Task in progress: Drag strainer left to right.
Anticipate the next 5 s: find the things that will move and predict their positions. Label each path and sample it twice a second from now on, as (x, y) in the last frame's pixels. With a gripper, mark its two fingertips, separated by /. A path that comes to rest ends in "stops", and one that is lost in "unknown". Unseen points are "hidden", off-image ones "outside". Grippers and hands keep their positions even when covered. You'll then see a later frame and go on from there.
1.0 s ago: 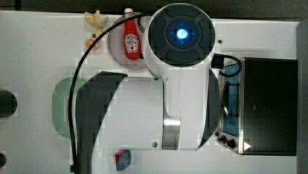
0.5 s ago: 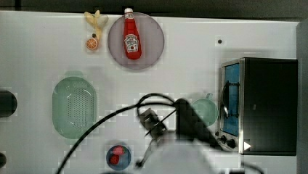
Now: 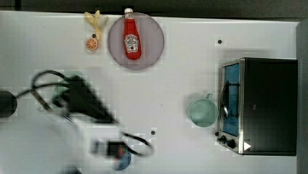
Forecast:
green oval strainer: (75, 108) (75, 108) (75, 108) (75, 108) (76, 106) (80, 107) (85, 108) (97, 108) (115, 106) (133, 105) (148, 104)
gripper: (106, 129)/(83, 100) (60, 132)/(50, 108) (57, 126)/(53, 103) (67, 121)/(67, 101) (87, 118)/(88, 99) (85, 114)/(86, 95) (96, 119)/(96, 99) (112, 116)/(113, 97) (129, 112)/(129, 93) (146, 113)/(146, 94) (159, 111)/(159, 92)

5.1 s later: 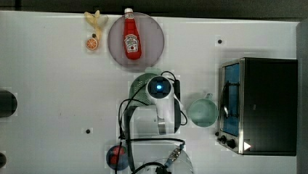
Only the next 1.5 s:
green oval strainer: (151, 104) (166, 106) (170, 104) (170, 104)
gripper: (163, 113)/(163, 94) (177, 114)/(178, 94) (183, 112)/(182, 92) (186, 113)/(176, 90)

